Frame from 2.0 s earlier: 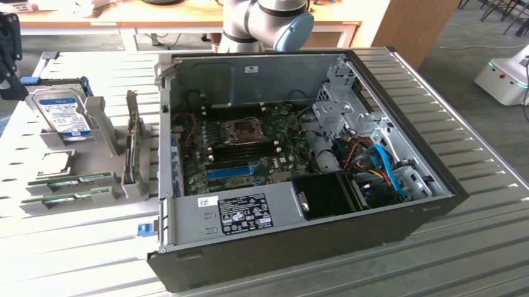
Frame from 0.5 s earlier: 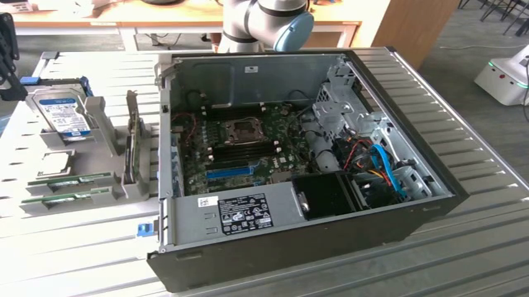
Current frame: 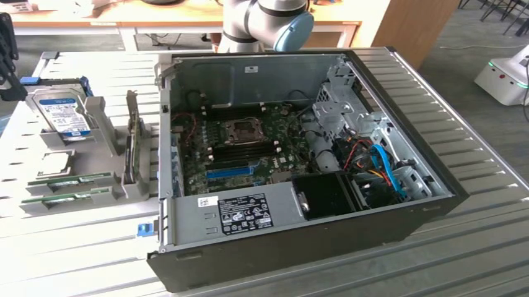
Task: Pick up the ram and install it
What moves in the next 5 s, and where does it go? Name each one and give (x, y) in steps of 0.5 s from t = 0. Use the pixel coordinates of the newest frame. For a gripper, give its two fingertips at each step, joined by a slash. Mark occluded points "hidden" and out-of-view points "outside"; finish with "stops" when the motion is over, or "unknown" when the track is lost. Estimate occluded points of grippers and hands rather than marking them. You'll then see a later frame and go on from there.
black robot gripper: (15, 99)/(21, 92) (15, 100)/(22, 93) (16, 101)/(22, 93) (15, 102)/(23, 93) (15, 103)/(23, 94) (15, 104)/(23, 94) (15, 104)/(23, 94) (14, 105)/(24, 94) (15, 107)/(24, 95) (17, 110)/(26, 97) (20, 113)/(29, 100)

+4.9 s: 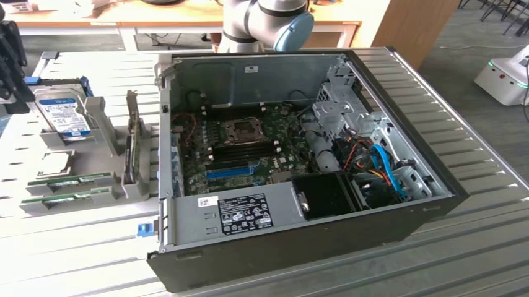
black robot gripper: (19, 112)/(29, 100) (22, 115)/(31, 103) (24, 118)/(33, 106) (26, 120)/(34, 108) (27, 122)/(36, 110) (29, 125)/(37, 112) (30, 126)/(38, 114) (32, 128)/(40, 116) (33, 130)/(42, 118) (36, 133)/(44, 120) (37, 135)/(45, 123)

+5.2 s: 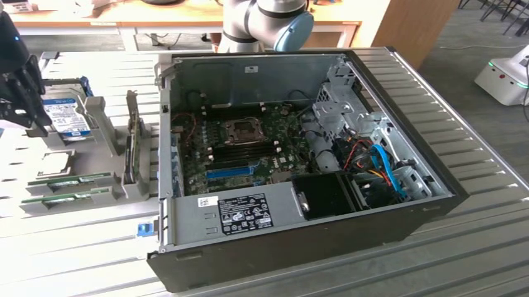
black robot gripper: (38, 136)/(45, 124) (40, 138)/(47, 126) (42, 141)/(49, 129) (44, 143)/(51, 131) (45, 145)/(52, 134) (47, 147)/(54, 136) (48, 149)/(55, 137) (49, 151)/(56, 139) (51, 153)/(58, 141) (53, 155)/(59, 143) (54, 157)/(60, 145)

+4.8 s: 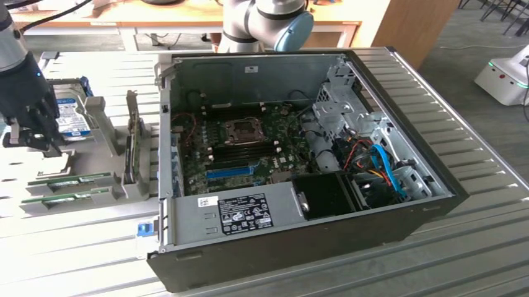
black robot gripper: (54, 156)/(60, 144) (55, 158)/(61, 146) (56, 160)/(62, 147) (58, 161)/(63, 149) (60, 163)/(64, 151) (60, 163)/(64, 151) (59, 164)/(64, 152) (59, 165)/(64, 153) (58, 168)/(64, 156) (57, 171)/(63, 158) (56, 173)/(62, 161)

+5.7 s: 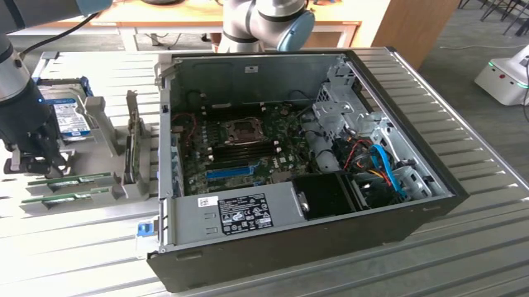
black robot gripper: (55, 177)/(61, 164) (55, 181)/(61, 168) (54, 184)/(60, 171) (54, 187)/(60, 173) (54, 188)/(60, 174) (55, 189)/(60, 174) (56, 189)/(60, 175) (57, 190)/(61, 176) (59, 191)/(62, 177) (60, 193)/(63, 179) (62, 194)/(64, 180)

